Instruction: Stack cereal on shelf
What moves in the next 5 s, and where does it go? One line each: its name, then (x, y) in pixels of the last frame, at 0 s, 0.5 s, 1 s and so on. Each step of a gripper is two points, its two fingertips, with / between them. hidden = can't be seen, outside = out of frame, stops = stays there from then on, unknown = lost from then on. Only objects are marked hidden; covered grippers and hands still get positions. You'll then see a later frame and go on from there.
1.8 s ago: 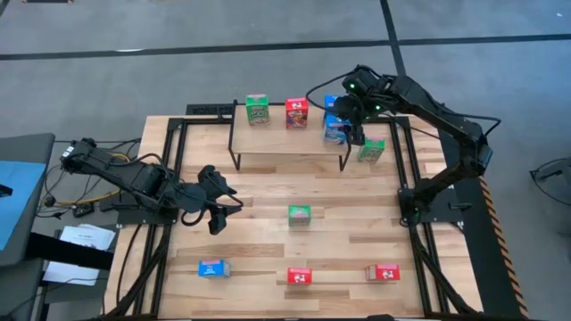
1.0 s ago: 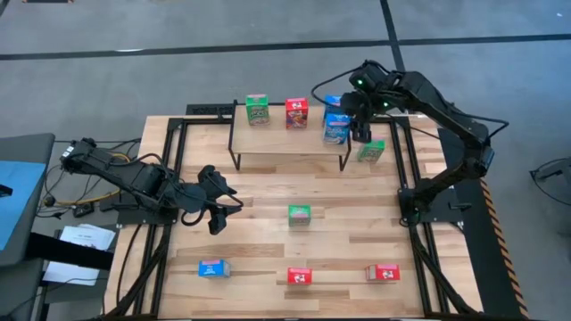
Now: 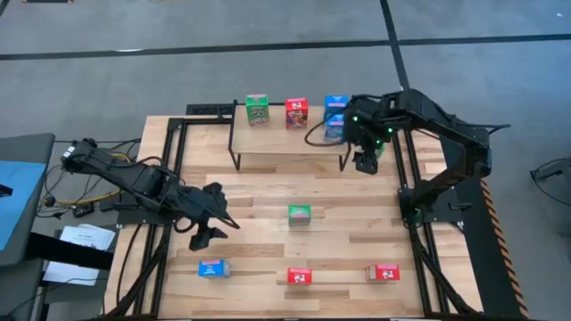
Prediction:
robot's left gripper: (231, 219)/(228, 236) (231, 217)/(229, 233) (235, 200)/(236, 217) (243, 196)/(246, 212) (255, 192)/(257, 209) (265, 197)/(267, 215) (280, 212)/(280, 230) (284, 221)/(284, 239) (287, 224)/(287, 242) (285, 234)/(284, 252) (284, 234)/(283, 253)
robot's right gripper: (352, 161)/(354, 145) (351, 172)/(353, 155) (351, 184)/(352, 167) (352, 191)/(353, 173) (353, 193)/(353, 176) (353, 193)/(353, 176) (353, 193)/(353, 176) (352, 193)/(354, 176) (352, 194)/(355, 177) (349, 191)/(356, 175) (347, 186)/(355, 171)

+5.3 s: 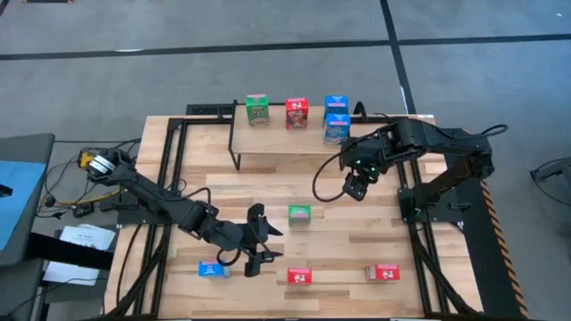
robot's left gripper: (283, 236)/(283, 255) (290, 240)/(290, 259) (290, 239)/(291, 258) (294, 235)/(294, 254) (292, 247)/(291, 266) (290, 253)/(290, 272) (292, 255)/(291, 274) (293, 263)/(292, 282) stops
robot's right gripper: (346, 184)/(355, 169) (344, 184)/(352, 169) (340, 182)/(347, 167) (339, 178)/(346, 162) (337, 172)/(343, 156) (339, 183)/(345, 167) stops

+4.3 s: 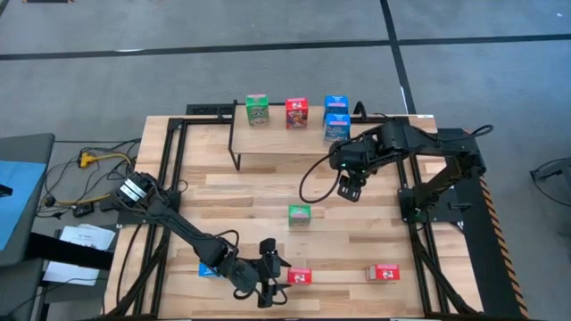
red cereal box: (300, 276) (300, 276) (300, 276) (300, 276) (293, 240) (285, 204) (278, 168) (277, 145) (277, 122) (284, 127) (291, 132)
robot's left gripper: (292, 268)/(292, 286) (294, 266)/(294, 284) (294, 266)/(294, 284) (294, 269)/(294, 282) (295, 269)/(294, 281) (289, 235)/(289, 248) (269, 159)/(272, 171) (262, 124)/(266, 136) (264, 115)/(268, 127) (269, 117)/(271, 128) (281, 123)/(282, 133)
robot's right gripper: (342, 183)/(349, 166) (343, 183)/(349, 166) (343, 183)/(349, 166) (342, 183)/(349, 166) (342, 183)/(349, 166) (343, 183)/(349, 167) (342, 183)/(348, 167) (330, 185)/(336, 169) (332, 197)/(337, 180) (327, 200)/(335, 186) (323, 197)/(331, 182)

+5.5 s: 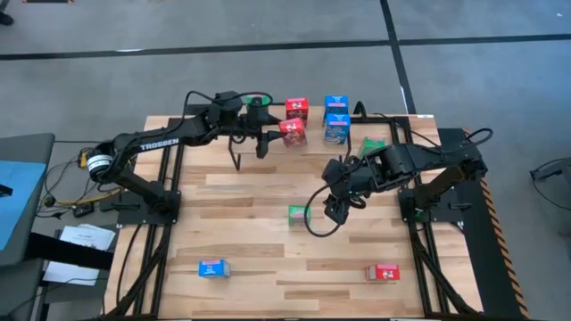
robot's left gripper: (285, 123)/(287, 133) (283, 123)/(285, 133) (283, 122)/(285, 132) (283, 121)/(285, 131) (282, 120)/(285, 132) (282, 117)/(285, 130) (279, 118)/(282, 130) (273, 128)/(275, 140) (274, 129)/(278, 140) (274, 121)/(279, 132) (272, 115)/(278, 126)
robot's right gripper: (323, 203)/(331, 187) (321, 201)/(327, 184) (315, 179)/(319, 160) (311, 149)/(313, 130) (304, 131)/(305, 112) (302, 139)/(301, 121) (299, 139)/(299, 122) (298, 134)/(299, 116) (297, 136)/(299, 118) (297, 133)/(298, 115) (297, 129)/(298, 110)

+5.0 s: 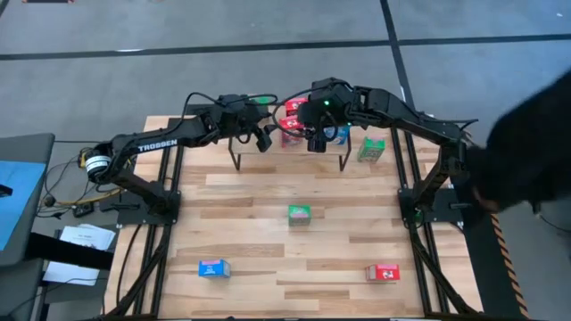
robot's left gripper: (272, 114)/(278, 125) (275, 113)/(281, 124) (276, 115)/(282, 125) (273, 114)/(279, 124) (269, 121)/(275, 131) (272, 120)/(279, 130) (273, 117)/(281, 127) (276, 118)/(283, 128) (277, 118)/(283, 128) (265, 116)/(272, 126) (246, 115)/(252, 127)
robot's right gripper: (297, 129)/(298, 110) (297, 129)/(299, 111) (298, 128)/(301, 109) (300, 128)/(302, 110) (301, 129)/(303, 110) (300, 130)/(302, 111) (300, 130)/(302, 111) (300, 130)/(302, 111) (300, 130)/(302, 111) (307, 138)/(310, 119) (313, 168)/(315, 149)

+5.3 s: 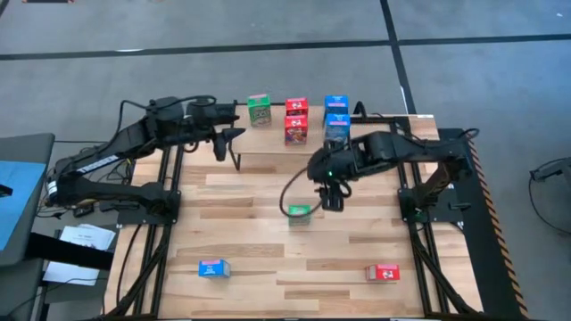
robot's right gripper: (315, 191)/(316, 172) (321, 212)/(321, 193) (314, 220)/(313, 201) (302, 220)/(301, 202) (301, 220)/(300, 203) (302, 221)/(302, 205) (304, 217)/(305, 201) (309, 219)/(310, 203) stops

